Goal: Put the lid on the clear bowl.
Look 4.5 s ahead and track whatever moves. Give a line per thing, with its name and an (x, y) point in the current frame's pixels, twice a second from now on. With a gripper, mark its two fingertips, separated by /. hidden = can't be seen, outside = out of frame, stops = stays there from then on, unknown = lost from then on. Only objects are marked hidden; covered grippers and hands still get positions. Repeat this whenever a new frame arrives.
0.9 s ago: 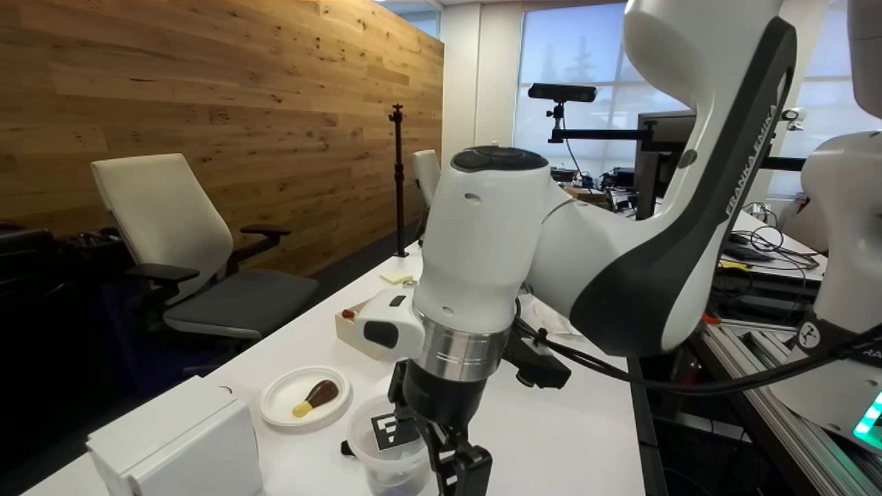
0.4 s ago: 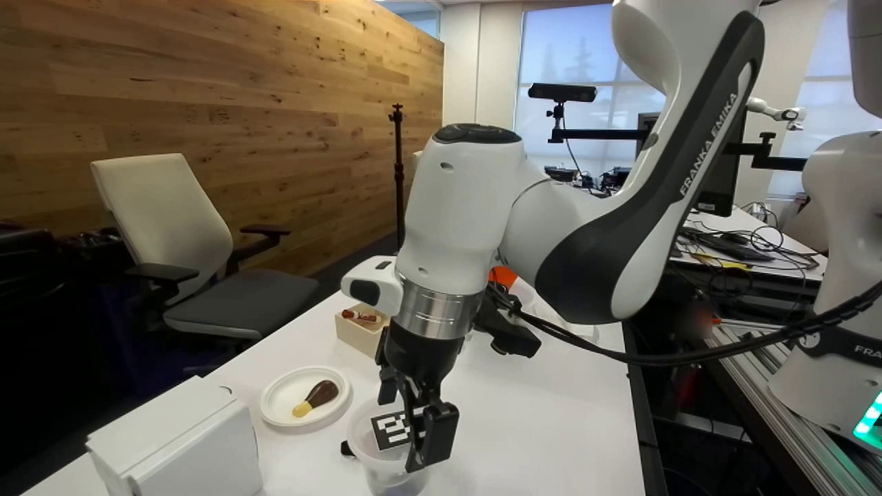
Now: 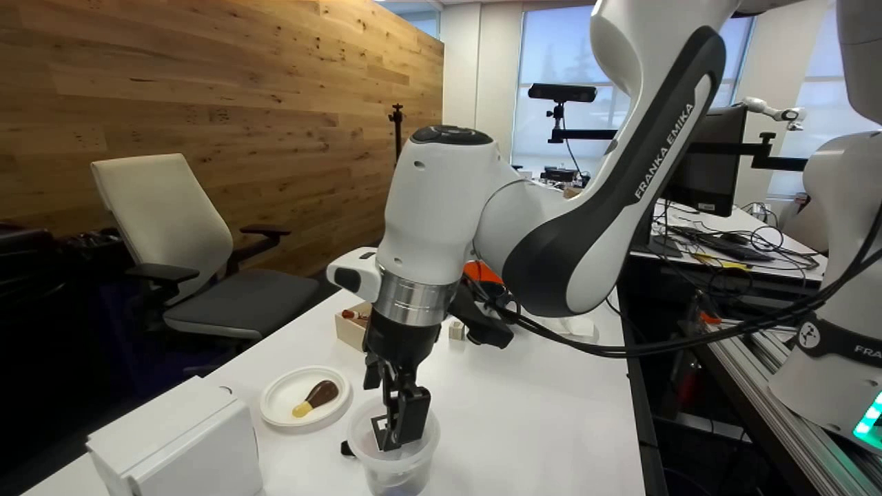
gripper: (371, 388)/(390, 443) (377, 402)/(385, 427) (377, 412)/(377, 413) (394, 431)/(394, 432) (392, 431)/(392, 432) (376, 415)/(376, 415) (396, 371)/(396, 372) (389, 294)/(389, 295) (371, 235)/(371, 235) (363, 198)/(363, 199)

